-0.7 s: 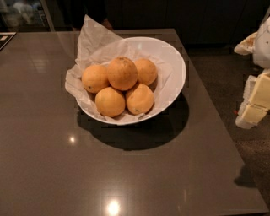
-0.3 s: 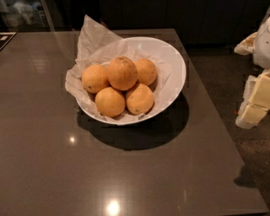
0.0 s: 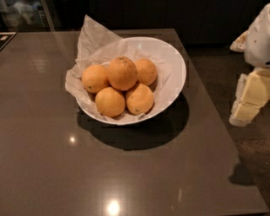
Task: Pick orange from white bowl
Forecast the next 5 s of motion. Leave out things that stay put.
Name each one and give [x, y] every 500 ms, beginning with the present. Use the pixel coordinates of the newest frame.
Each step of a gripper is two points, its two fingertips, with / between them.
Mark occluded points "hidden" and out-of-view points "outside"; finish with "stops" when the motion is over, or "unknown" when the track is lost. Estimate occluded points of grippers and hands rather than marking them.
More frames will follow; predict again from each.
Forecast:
robot gripper with cream fingers: [237, 123]/[232, 48] [215, 109]/[214, 41] [204, 97]/[206, 32] [193, 86]/[197, 21] [172, 71]/[176, 9] [168, 69]/[172, 8] [159, 75]/[161, 18] [152, 81]/[152, 27] [147, 83]/[147, 32] [141, 84]/[140, 36] [136, 86]/[135, 39]

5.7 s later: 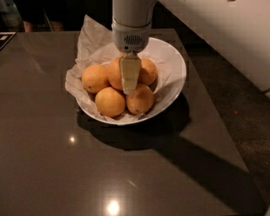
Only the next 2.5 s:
speckled orange: [122, 73] [123, 73] [123, 73] [125, 71] [130, 67] [126, 64]
robot gripper with cream fingers: [129, 92]/[128, 46] [127, 90]/[127, 53] [126, 89]/[126, 56] [128, 87]/[128, 51] [132, 86]/[130, 43] [130, 89]/[125, 37]

